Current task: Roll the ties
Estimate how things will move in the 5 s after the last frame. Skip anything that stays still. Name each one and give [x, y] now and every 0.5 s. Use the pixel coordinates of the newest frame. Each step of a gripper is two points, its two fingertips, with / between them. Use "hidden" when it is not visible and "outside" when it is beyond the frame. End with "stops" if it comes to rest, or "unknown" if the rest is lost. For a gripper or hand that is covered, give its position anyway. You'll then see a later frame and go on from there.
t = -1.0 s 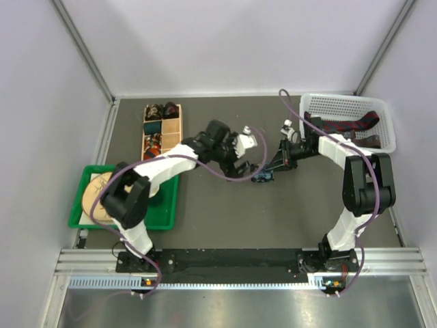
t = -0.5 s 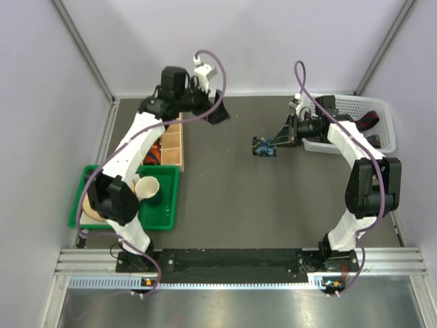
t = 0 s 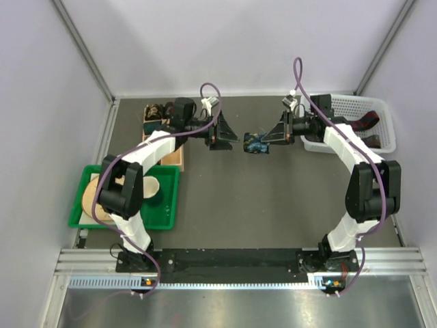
rolled blue patterned tie: [256, 143] [255, 142] [255, 141] [255, 141] [252, 141] [227, 138] [192, 140] [176, 148] [171, 154] stops
robot's left gripper: [234, 147]/[241, 140] [249, 148]/[254, 139] [254, 146]/[256, 139] [256, 145]/[258, 139] [256, 145]/[258, 140] [232, 142]/[236, 143] [185, 142]/[193, 141] [174, 150]/[182, 148] [165, 157]/[175, 154] [164, 159]/[175, 156] [168, 163]/[179, 161]
robot's right gripper: [262, 142]/[262, 142] [259, 140]/[259, 140] [259, 139]/[259, 139] [259, 139]/[259, 139] [259, 139]/[259, 139] [265, 135]/[272, 141] [271, 135]/[281, 138] [272, 139]/[284, 142] [273, 141]/[285, 143] [273, 142]/[285, 145] [272, 145]/[285, 148]

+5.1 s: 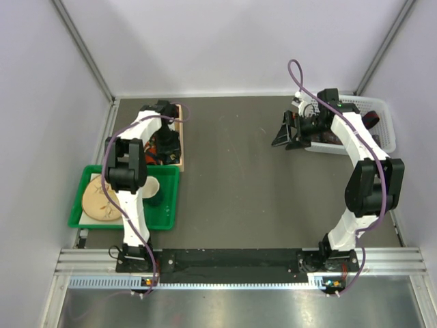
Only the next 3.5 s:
robot's left gripper: [168, 163]/[179, 161] [165, 162]/[181, 160] [167, 162]/[183, 159] [167, 161]/[185, 159] [165, 157]/[185, 156] [170, 143]/[192, 143] [195, 104]/[216, 113] [196, 120]/[217, 126]
robot's right gripper: [273, 145]/[286, 148] [273, 145]/[286, 148] [273, 145]/[286, 148] [273, 144]/[285, 147] [272, 143]/[284, 147] [272, 143]/[284, 146] [285, 128]/[302, 128] [291, 141]/[308, 141]

